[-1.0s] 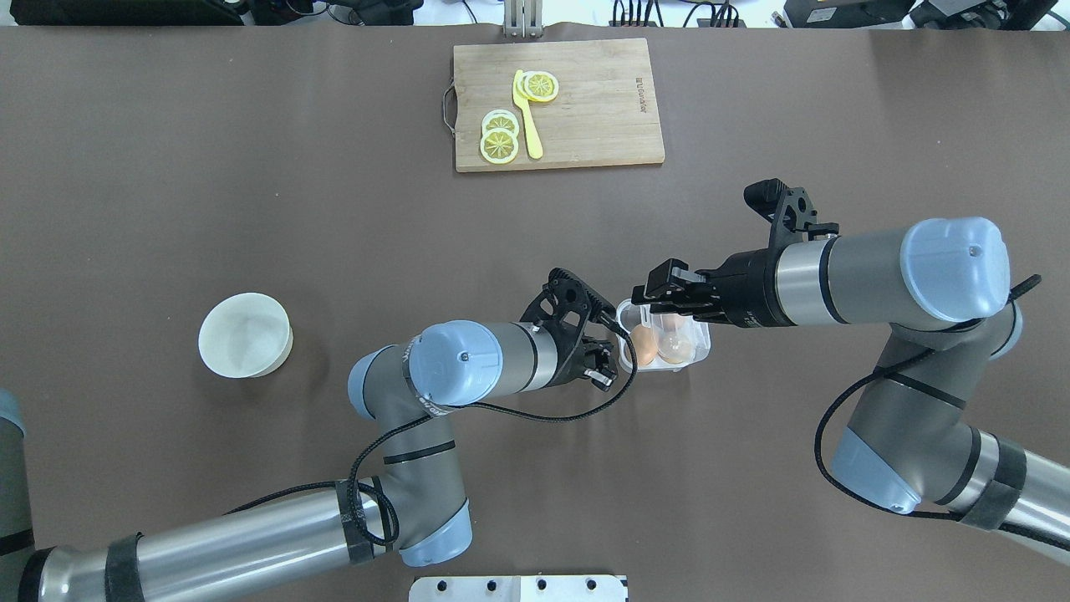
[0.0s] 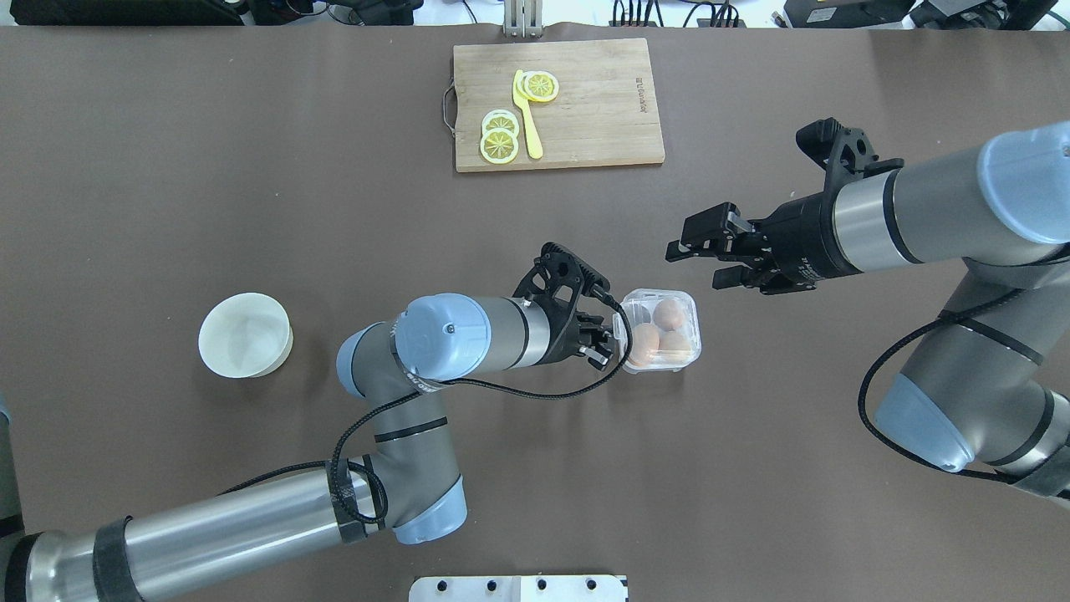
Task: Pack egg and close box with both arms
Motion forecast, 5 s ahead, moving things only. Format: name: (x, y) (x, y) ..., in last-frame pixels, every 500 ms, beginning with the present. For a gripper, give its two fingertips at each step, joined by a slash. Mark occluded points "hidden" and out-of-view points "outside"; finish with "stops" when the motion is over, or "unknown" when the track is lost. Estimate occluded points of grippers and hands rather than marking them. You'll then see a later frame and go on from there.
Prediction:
robot's left gripper: (611, 327)/(615, 331) (549, 290)/(585, 319) (515, 264)/(563, 298) (439, 227)/(498, 258) (282, 140)/(339, 175) (93, 95)/(149, 134) outside outside outside outside outside
robot's right gripper: (673, 261)/(710, 282) (674, 238)/(731, 272) (726, 212)/(790, 247) (804, 198)/(876, 222) (957, 175)/(1041, 175) outside outside outside outside outside outside

